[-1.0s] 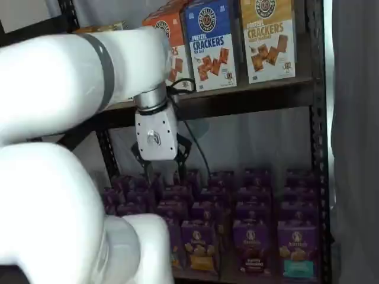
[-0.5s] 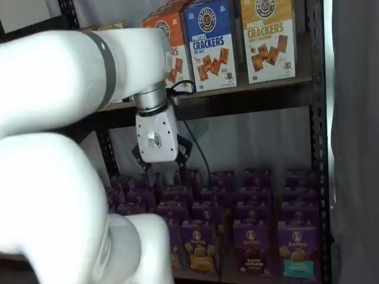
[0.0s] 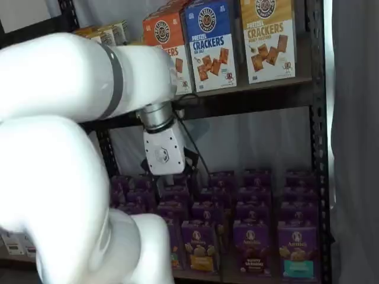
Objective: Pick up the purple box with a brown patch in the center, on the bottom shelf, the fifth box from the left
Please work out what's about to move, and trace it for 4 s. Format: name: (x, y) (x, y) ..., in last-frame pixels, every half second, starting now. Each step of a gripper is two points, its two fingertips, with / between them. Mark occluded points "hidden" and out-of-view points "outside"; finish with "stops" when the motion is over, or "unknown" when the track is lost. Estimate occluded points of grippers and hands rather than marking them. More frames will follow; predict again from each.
gripper: (163, 191)/(191, 189) (168, 202)/(195, 200) (174, 212)/(200, 211) (184, 220)/(210, 219) (195, 218)/(220, 218) (205, 221)/(229, 221) (212, 224)/(235, 224) (218, 224)/(241, 224) (226, 221)/(248, 220)

